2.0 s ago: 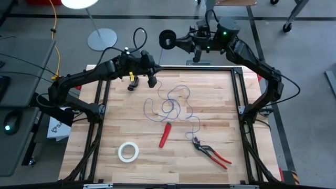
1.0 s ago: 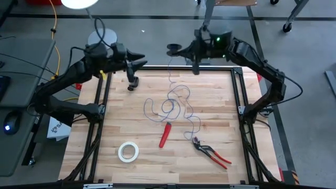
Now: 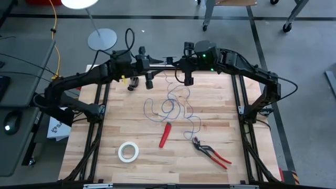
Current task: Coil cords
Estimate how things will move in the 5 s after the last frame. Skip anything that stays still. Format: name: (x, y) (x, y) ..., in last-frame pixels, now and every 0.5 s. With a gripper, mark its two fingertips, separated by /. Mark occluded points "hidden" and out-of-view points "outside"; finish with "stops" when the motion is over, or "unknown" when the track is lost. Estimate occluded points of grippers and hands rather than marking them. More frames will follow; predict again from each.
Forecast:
black spool: (170, 60) (169, 59) (167, 55) (164, 53) (164, 54) (164, 54) (164, 62) (164, 70) (163, 78) (167, 76) (171, 75)
thin blue cord: (173, 105) (172, 105) (172, 105) (172, 104) (172, 104) (172, 104) (172, 104) (173, 103) (173, 103) (172, 99) (172, 96)
robot's left gripper: (163, 62)/(165, 69) (164, 62)/(166, 68) (149, 56)/(151, 60) (155, 57)/(156, 61) (161, 59)/(162, 65) (163, 63)/(164, 66) (154, 61)/(154, 61) (166, 50)/(166, 50) (178, 59)/(178, 59) (159, 81)/(159, 81) (149, 66)/(149, 66)
robot's right gripper: (173, 65)/(173, 65) (172, 63)/(172, 63) (171, 59)/(171, 59) (169, 56)/(169, 56) (169, 57)/(169, 57) (169, 57)/(169, 57) (175, 70)/(175, 70) (171, 82)/(171, 82) (169, 80)/(169, 80) (177, 62)/(177, 62) (184, 66)/(184, 66)

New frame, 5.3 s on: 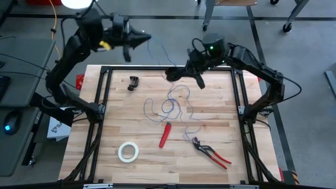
black spool: (173, 74) (165, 80) (182, 50) (188, 60) (192, 56) (188, 56) (186, 58) (183, 52) (168, 32) (162, 31) (156, 31)
thin blue cord: (171, 93) (175, 99) (173, 102) (168, 98) (167, 97) (168, 98) (170, 101) (174, 104) (172, 100) stops
robot's left gripper: (151, 37)/(151, 37) (167, 47)/(167, 47) (153, 86)/(153, 86) (135, 63)/(135, 63) (129, 60)/(129, 60) (137, 71)/(137, 71) (142, 73)/(142, 74) (147, 45)/(148, 52) (146, 34)/(148, 43) (152, 32)/(155, 40) (153, 35)/(154, 43)
robot's right gripper: (177, 76)/(177, 76) (172, 81)/(172, 81) (187, 54)/(187, 54) (193, 62)/(193, 62) (194, 62)/(194, 62) (191, 61)/(191, 61) (191, 61)/(191, 61) (185, 59)/(185, 59) (174, 33)/(174, 33) (164, 33)/(164, 33) (161, 38)/(161, 38)

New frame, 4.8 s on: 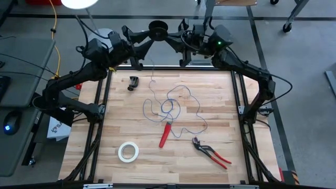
black spool: (158, 30) (154, 32) (150, 33) (145, 34) (147, 50) (149, 61) (160, 67) (164, 61) (163, 58) (161, 54) (151, 58)
robot's left gripper: (151, 32)/(154, 40) (153, 36)/(154, 42) (149, 37)/(149, 37) (143, 37)/(143, 37) (151, 60)/(151, 60) (149, 67)/(149, 67) (157, 68)/(157, 68) (159, 63)/(159, 63) (158, 59)/(158, 59) (157, 55)/(157, 55) (148, 59)/(148, 59)
robot's right gripper: (163, 36)/(163, 36) (161, 38)/(161, 38) (166, 38)/(166, 37) (175, 63)/(177, 56) (164, 73)/(164, 67) (184, 79)/(184, 75) (180, 89)/(182, 86) (162, 80)/(163, 74) (156, 83)/(157, 77) (156, 84)/(156, 81) (170, 85)/(170, 85)

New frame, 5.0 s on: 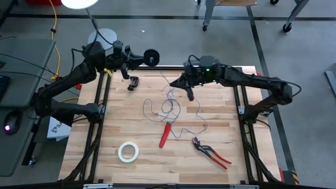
black spool: (151, 58) (154, 79) (163, 82) (169, 60) (164, 47) (156, 41) (154, 38) (154, 36) stops
robot's left gripper: (148, 59)/(148, 59) (149, 80)/(149, 80) (162, 87)/(162, 87) (168, 66)/(168, 66) (159, 49)/(159, 49) (149, 41)/(149, 41) (149, 37)/(149, 37) stops
robot's right gripper: (170, 85)/(170, 85) (180, 76)/(180, 76) (174, 70)/(174, 70) (169, 73)/(169, 73) (169, 74)/(169, 74) (160, 69)/(162, 61) (152, 72)/(154, 65) (150, 71)/(152, 64) (149, 71)/(151, 66) stops

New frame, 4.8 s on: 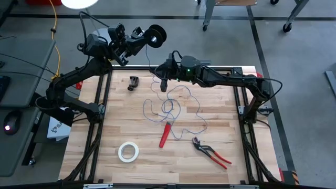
black spool: (155, 36) (155, 34) (155, 33) (156, 34) (153, 32) (152, 43) (152, 64) (164, 77) (176, 74) (177, 58) (172, 39)
robot's left gripper: (150, 38)/(150, 38) (149, 36)/(149, 36) (149, 35)/(149, 35) (151, 36)/(151, 36) (151, 34)/(151, 34) (145, 39)/(145, 39) (149, 63)/(149, 63) (158, 79)/(158, 79) (176, 73)/(176, 73) (172, 59)/(172, 59) (166, 40)/(166, 40)
robot's right gripper: (150, 70)/(150, 69) (149, 71)/(151, 65) (148, 71)/(150, 66) (148, 71)/(150, 66) (159, 71)/(159, 71) (178, 69)/(178, 69) (184, 57)/(184, 57) (186, 51)/(186, 51) (176, 55)/(176, 55) (173, 58)/(173, 58) (171, 65)/(171, 65)

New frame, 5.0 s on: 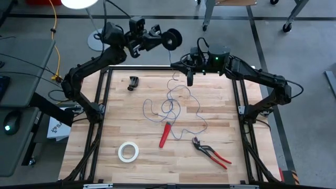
black spool: (172, 39) (161, 48) (165, 65) (172, 65) (174, 52) (177, 40) (176, 36) (170, 38) (164, 41) (164, 53) (176, 68)
robot's left gripper: (166, 40)/(166, 40) (157, 47)/(157, 47) (159, 67)/(159, 67) (177, 65)/(177, 65) (174, 43)/(174, 43) (172, 39)/(172, 39) (170, 36)/(170, 36) (170, 35)/(170, 35) (164, 28)/(164, 28) (155, 57)/(155, 57) (176, 74)/(176, 74)
robot's right gripper: (171, 65)/(171, 65) (175, 67)/(175, 67) (177, 57)/(177, 57) (177, 56)/(177, 56) (176, 57)/(176, 57) (175, 59)/(176, 54) (170, 61)/(172, 56) (171, 59)/(171, 58) (176, 65)/(176, 65) (189, 57)/(189, 57) (181, 54)/(181, 54)

